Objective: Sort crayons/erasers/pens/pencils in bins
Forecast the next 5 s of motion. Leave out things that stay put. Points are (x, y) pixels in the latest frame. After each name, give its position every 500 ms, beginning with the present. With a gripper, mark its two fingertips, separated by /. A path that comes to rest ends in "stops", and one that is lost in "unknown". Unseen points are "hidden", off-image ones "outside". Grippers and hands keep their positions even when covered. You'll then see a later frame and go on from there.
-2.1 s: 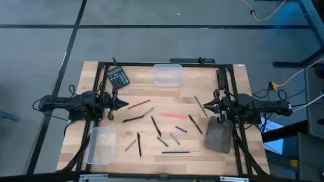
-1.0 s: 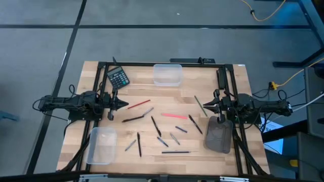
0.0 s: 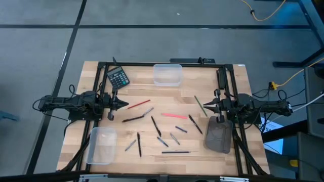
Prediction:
red pencil: (139, 104) (139, 104) (139, 104) (139, 104) (139, 104) (139, 104) (139, 104) (139, 104) (139, 105) hidden (162, 79)
robot's left gripper: (129, 104)/(129, 104) (128, 103)/(128, 103) (126, 101)/(126, 101) (125, 108)/(125, 108) (133, 98)/(133, 98) (141, 93)/(142, 96) (142, 102)/(143, 105) (140, 104)/(141, 106) (140, 105)/(140, 105) (145, 99)/(145, 99) (161, 82)/(161, 82)
robot's right gripper: (203, 107)/(203, 105) (208, 102)/(208, 101) (203, 96)/(203, 95) (202, 92)/(202, 90) (202, 83)/(204, 81) (195, 82)/(199, 75) (185, 92)/(188, 85) (183, 93)/(185, 86) (183, 96)/(185, 90) (183, 94)/(186, 87) (183, 90)/(186, 83)

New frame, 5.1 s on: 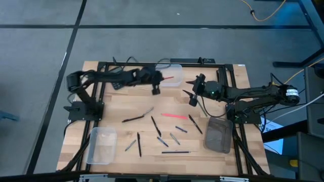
red pencil: (162, 79) (167, 74) hidden hidden hidden (142, 68) (143, 69) stops
robot's left gripper: (164, 79)/(164, 79) (170, 73)/(170, 73) (169, 67)/(170, 70) (171, 63)/(172, 66) (161, 63)/(162, 66) (147, 64)/(148, 66) (147, 67)/(148, 69) (146, 69)/(147, 71) (146, 71)/(146, 72) (145, 71)/(146, 71) (143, 67)/(143, 67)
robot's right gripper: (183, 90)/(186, 82) (183, 91)/(186, 83) (182, 91)/(186, 85) (182, 96)/(185, 90) (182, 99)/(185, 93) stops

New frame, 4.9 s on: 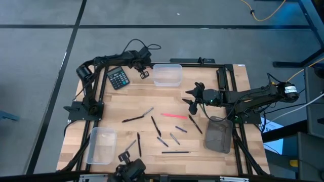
red pencil: (142, 70) (144, 73) (146, 75) (147, 76) (148, 77) (148, 77) (147, 76) (150, 68) (173, 73) (164, 75) (170, 79)
robot's left gripper: (143, 68)/(143, 68) (150, 66)/(150, 66) (147, 69)/(148, 70) (146, 75)/(147, 78) (148, 72)/(150, 74) (147, 77)/(148, 79) (145, 78)/(145, 78) (148, 69)/(148, 69) (170, 75)/(170, 75) (162, 74)/(163, 76) (171, 80)/(171, 83)

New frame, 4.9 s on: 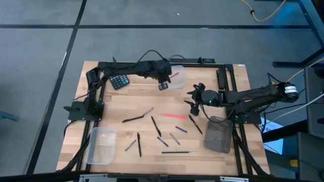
pink pencil: (174, 116) (174, 116) (174, 116) (173, 113) (175, 92) (171, 70) (168, 78) hidden (168, 78) stops
green pencil: (201, 106) (201, 106) (201, 106) (201, 106) (201, 106) (201, 106) (201, 106) (201, 106) (201, 107) (194, 108) (189, 113)
robot's left gripper: (166, 76)/(167, 79) (173, 107)/(173, 110) (168, 115)/(168, 118) (165, 113)/(165, 114) (169, 94)/(169, 94) (164, 74)/(164, 74) (165, 72)/(166, 75) (195, 88)/(194, 92) (203, 95)/(202, 98) (196, 99)/(196, 102) (190, 97)/(190, 100)
robot's right gripper: (184, 100)/(187, 93) (189, 97)/(192, 89) (188, 96)/(191, 89) (189, 99)/(192, 92) (196, 101)/(198, 93) (202, 104)/(204, 96) (209, 107)/(211, 100) (213, 111)/(215, 104) stops

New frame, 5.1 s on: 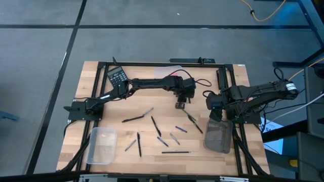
green pencil: (188, 114) (188, 114) (188, 114) (188, 110) (186, 101) (184, 92) (179, 75) (170, 77) (169, 81) stops
robot's left gripper: (187, 98)/(186, 101) (181, 109)/(180, 111) (186, 106)/(185, 109) (182, 106)/(181, 107) (180, 104)/(180, 104) (177, 91)/(177, 92) (171, 77)/(171, 77) (164, 79)/(164, 79) (162, 78)/(163, 79) (153, 84)/(154, 86) (159, 106)/(159, 108)
robot's right gripper: (213, 111)/(217, 104) (212, 112)/(215, 105) (212, 112)/(215, 105) (212, 112)/(215, 105) (211, 106)/(215, 99) (213, 98)/(218, 91) (212, 97)/(217, 91) (212, 95)/(218, 89) (211, 94)/(216, 88) (208, 96)/(213, 90) (197, 101)/(200, 93)

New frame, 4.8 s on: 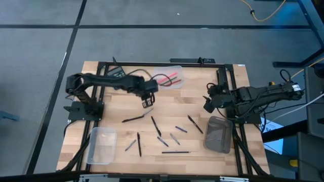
dark blue pencil: (176, 152) (176, 152) (176, 152) (176, 152) (175, 152) (175, 151) hidden hidden hidden (170, 76) (168, 81)
robot's left gripper: (148, 92)/(149, 95) (161, 119)/(161, 121) (168, 125)/(168, 127) (175, 151)/(175, 154) (174, 151)/(174, 154) (170, 151)/(170, 151) (172, 148)/(172, 148) (171, 112)/(171, 113) (166, 76)/(166, 76) (166, 75)/(166, 75) (164, 75)/(165, 78)
robot's right gripper: (203, 97)/(207, 90) (193, 103)/(196, 95) (189, 105)/(191, 96) (196, 111)/(197, 103) (198, 116)/(198, 107) (198, 115)/(199, 107) (201, 113)/(202, 105) (199, 112)/(200, 104) (200, 103)/(202, 95) (200, 94)/(204, 86) (199, 100)/(202, 92)

